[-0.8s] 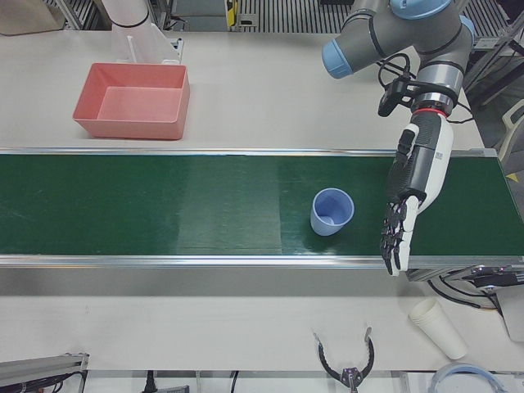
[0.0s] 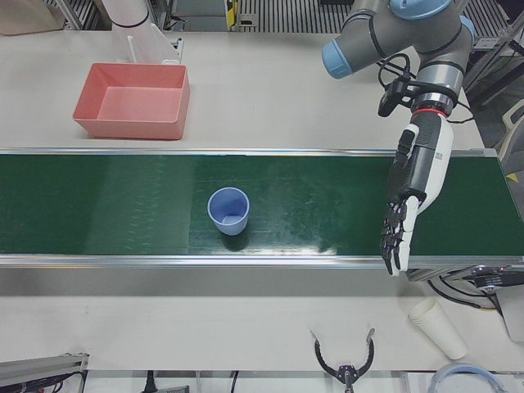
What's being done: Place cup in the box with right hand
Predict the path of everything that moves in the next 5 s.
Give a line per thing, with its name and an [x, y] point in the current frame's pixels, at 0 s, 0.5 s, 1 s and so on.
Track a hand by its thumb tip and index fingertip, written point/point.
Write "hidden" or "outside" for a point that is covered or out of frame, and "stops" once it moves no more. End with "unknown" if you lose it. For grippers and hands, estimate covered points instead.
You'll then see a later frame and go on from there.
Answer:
blue plastic cup: [228, 210] [167, 210] [105, 210] [48, 212] [0, 213] hidden hidden hidden hidden hidden [13, 70]

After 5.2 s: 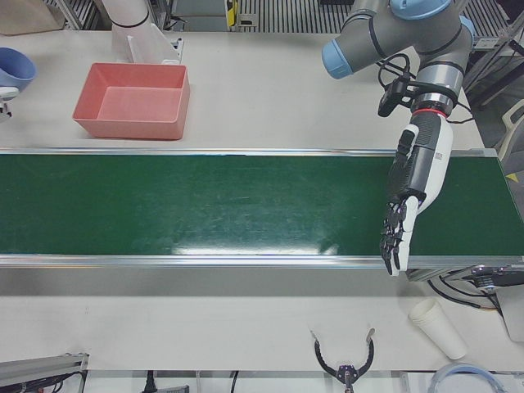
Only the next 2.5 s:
blue plastic cup: [13, 70] [46, 84] [79, 98] [108, 110] [104, 109] [102, 109]
left robot hand: [3, 59]/[18, 91] [38, 54]/[52, 89] [74, 50]/[86, 88] [106, 46]/[116, 87] outside outside

